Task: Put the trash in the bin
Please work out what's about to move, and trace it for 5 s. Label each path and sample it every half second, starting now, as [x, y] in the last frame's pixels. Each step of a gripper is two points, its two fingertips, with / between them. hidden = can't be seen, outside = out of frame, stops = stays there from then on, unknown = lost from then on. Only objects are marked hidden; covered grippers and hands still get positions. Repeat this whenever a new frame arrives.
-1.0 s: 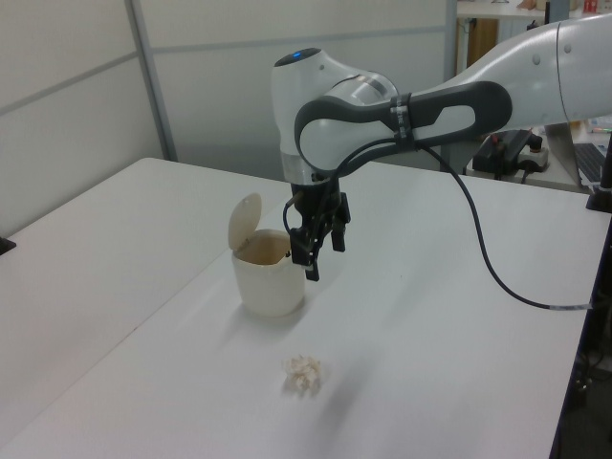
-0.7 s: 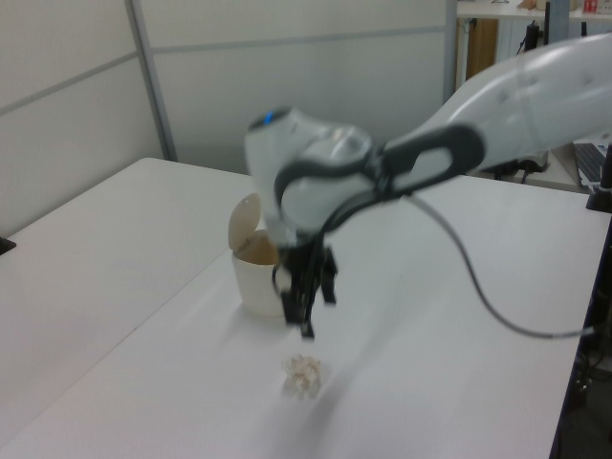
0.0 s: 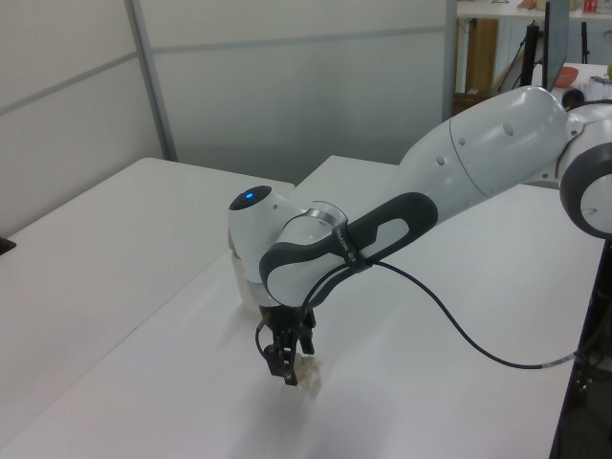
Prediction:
crumpled white paper: [302, 372] [290, 354] [290, 236] [272, 235] hidden hidden hidden hidden hidden hidden hidden
gripper: [311, 353]/[294, 383] [295, 347]/[288, 358] [295, 230]/[289, 234] [274, 227]/[267, 232] [284, 223]/[261, 236] [314, 229]/[284, 252] [362, 201]/[332, 226] [380, 180]/[355, 204] [369, 189]/[345, 213] [357, 198]/[334, 224] [351, 200]/[328, 226]

